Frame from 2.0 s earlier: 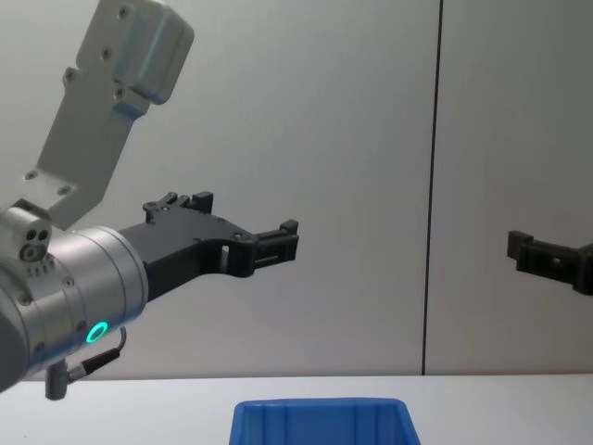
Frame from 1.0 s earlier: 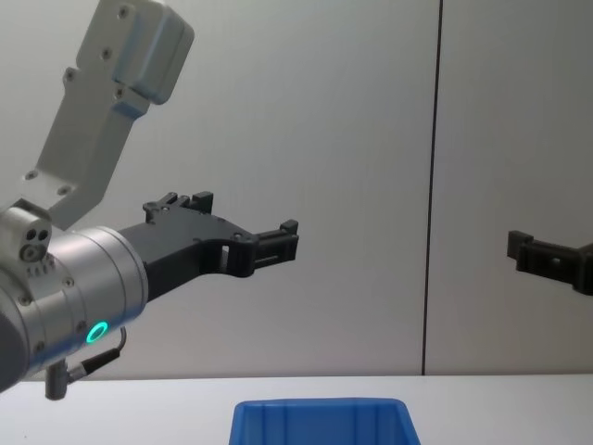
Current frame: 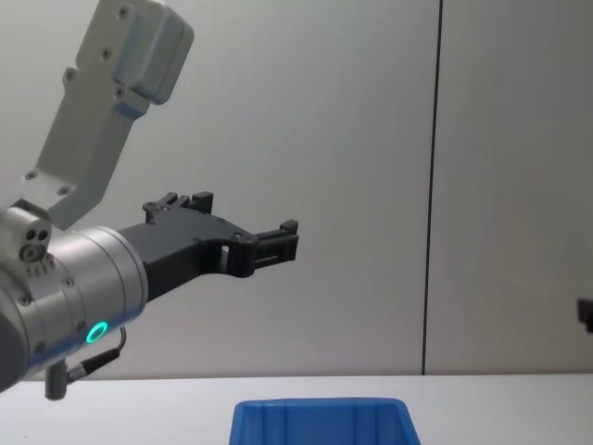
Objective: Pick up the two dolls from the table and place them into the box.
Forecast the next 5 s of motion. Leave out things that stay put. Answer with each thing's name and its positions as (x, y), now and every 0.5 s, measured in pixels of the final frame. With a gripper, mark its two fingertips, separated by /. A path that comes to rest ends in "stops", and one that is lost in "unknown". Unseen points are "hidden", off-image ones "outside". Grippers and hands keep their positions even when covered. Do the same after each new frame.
blue ball: hidden hidden hidden hidden hidden hidden (554, 385) (494, 375) (394, 358) (335, 349) hidden
right gripper: (584, 311)/(591, 299) outside outside outside outside outside (555, 385)/(580, 374) (494, 371)/(519, 359) (393, 348)/(418, 335) (339, 339)/(370, 322) (353, 351)/(405, 326)

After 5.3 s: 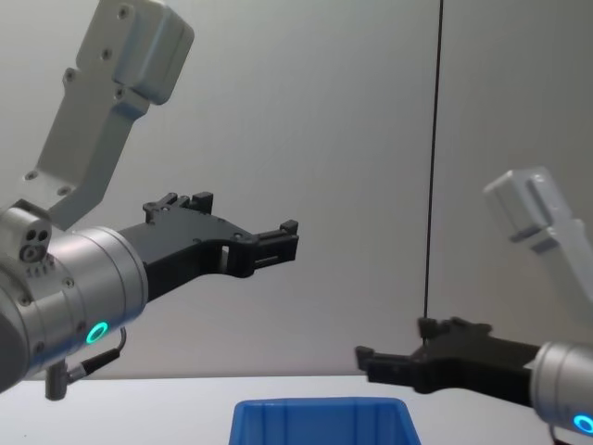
tan toy animal: hidden hidden hidden hidden hidden hidden hidden hidden (504, 425) (468, 391) (388, 412)
right gripper: (362, 358)/(425, 329) (442, 376)/(514, 350) (490, 419)/(563, 402) (519, 443)/(591, 433) outside outside outside outside (485, 439)/(517, 433) (451, 401)/(483, 395) (376, 363)/(417, 352)

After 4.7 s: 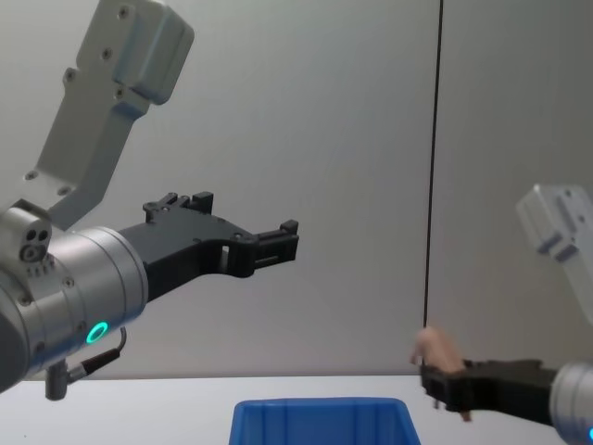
tan toy animal: (445, 368) (350, 441) hidden hidden hidden hidden hidden hidden hidden hidden hidden
left gripper: (206, 202)/(291, 232) (206, 202)/(291, 232) (206, 202)/(291, 232) (206, 202)/(291, 232) (203, 205)/(288, 234) (200, 210)/(285, 238) (166, 252)/(255, 271) (106, 351)/(198, 359) (65, 419)/(158, 422) outside outside
right gripper: (428, 376)/(461, 370) (341, 354)/(387, 340) (312, 350)/(375, 329) (356, 344)/(424, 323) (438, 351)/(500, 332) (525, 361)/(577, 343) (563, 368)/(591, 351) (573, 370)/(591, 353) (577, 370)/(591, 353) stops

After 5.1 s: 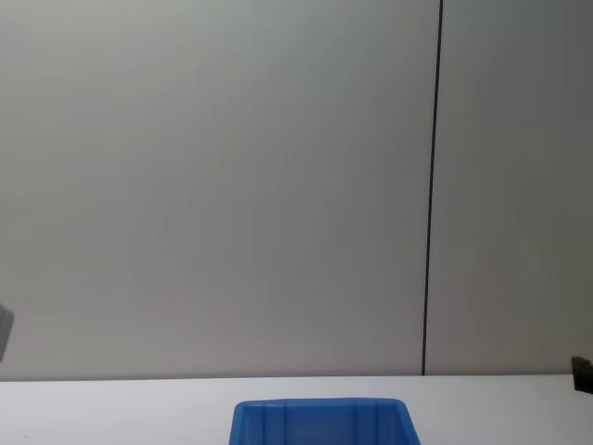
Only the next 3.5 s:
brown toy animal: hidden hidden hidden hidden (184, 403) (268, 423) (352, 443) hidden
left gripper: outside outside outside outside (169, 382)/(192, 386) (218, 333)/(255, 335) (268, 285)/(317, 285) (305, 273)/(364, 273)

